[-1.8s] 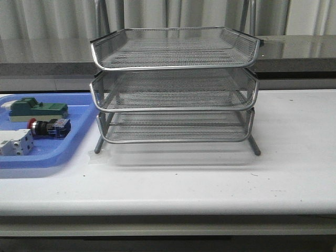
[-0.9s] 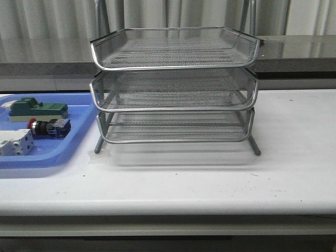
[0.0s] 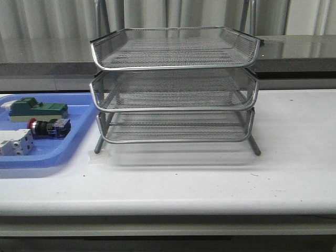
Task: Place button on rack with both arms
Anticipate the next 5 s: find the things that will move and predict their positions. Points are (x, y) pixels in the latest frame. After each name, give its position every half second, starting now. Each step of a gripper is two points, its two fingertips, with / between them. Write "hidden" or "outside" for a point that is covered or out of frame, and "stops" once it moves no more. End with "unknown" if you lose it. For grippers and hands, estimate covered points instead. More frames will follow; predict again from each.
silver mesh tray: (174, 89) (174, 89) (174, 89) (174, 89) (174, 89) (174, 89) (173, 89) (176, 102) (179, 118) (179, 122) (178, 123)
robot's right gripper: outside outside outside (301, 86)/(328, 113) (253, 80)/(272, 103) (227, 90)/(243, 112) (233, 101)/(238, 107) (242, 129)/(247, 135) (273, 160)/(280, 168) (272, 161)/(305, 191) (304, 112)/outside

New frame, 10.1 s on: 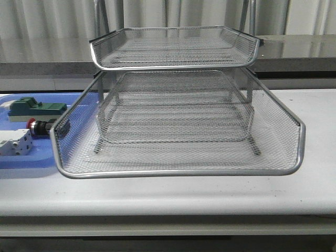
red-capped push button: (49, 128) (49, 128) (49, 128) (49, 128) (49, 128) (49, 128) (48, 127) (44, 87) (31, 48) (41, 37) (91, 65)
robot's left gripper: outside (4, 54)/(23, 67) (40, 89)/(44, 107) (48, 105)/(50, 124) (53, 111)/(56, 131) (55, 120)/(58, 139) (56, 126)/(58, 134) (53, 91)/(56, 98) (42, 40)/(48, 46) (35, 15)/(40, 21) (123, 27)/(128, 31)

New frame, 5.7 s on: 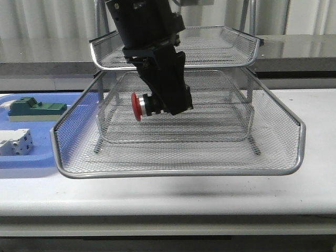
red-capped push button: (162, 103) (166, 116) stops
robot's left gripper: (177, 99)/(184, 107) (175, 97)/(186, 110) (162, 47)/(174, 56) outside outside outside outside stops
robot's right gripper: outside outside outside outside outside outside outside outside outside outside (301, 63)/(301, 63)

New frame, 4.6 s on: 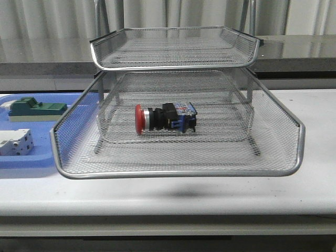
red-capped push button: (166, 118) (166, 118) (166, 118) (166, 116) (166, 105) (167, 91) (167, 86) stops
silver mesh tray: (178, 123) (178, 123) (178, 123) (178, 121) (177, 110) (176, 97) (175, 92) stops
robot's right gripper: outside (281, 83)/(281, 83) (230, 185)/(230, 185) (211, 220)/(211, 220) (207, 186)/(207, 186) (207, 142)/(207, 142) (207, 149)/(207, 149) (240, 75)/(240, 75) outside outside outside

